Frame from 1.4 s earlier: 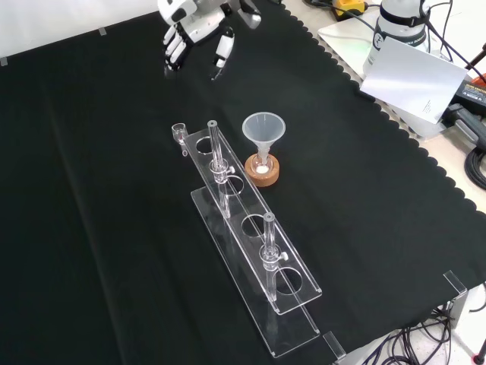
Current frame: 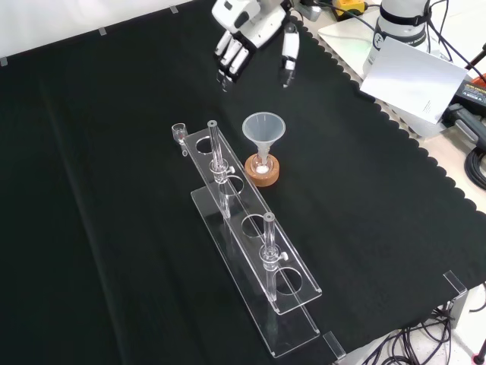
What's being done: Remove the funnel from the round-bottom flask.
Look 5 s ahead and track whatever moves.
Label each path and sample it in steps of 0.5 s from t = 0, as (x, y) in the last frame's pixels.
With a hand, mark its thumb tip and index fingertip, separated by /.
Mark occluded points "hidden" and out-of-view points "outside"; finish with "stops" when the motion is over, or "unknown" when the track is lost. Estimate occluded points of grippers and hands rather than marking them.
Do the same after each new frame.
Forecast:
white five-fingered robot hand: (285, 87)/(226, 91) (297, 101)/(234, 107) (305, 114)/(237, 121) (307, 121)/(239, 129) (304, 127)/(237, 134) (301, 133)/(234, 138) (299, 135)/(233, 141) (298, 138)/(235, 145) (296, 139)/(235, 147) (292, 140)/(237, 146) (289, 137)/(241, 141)

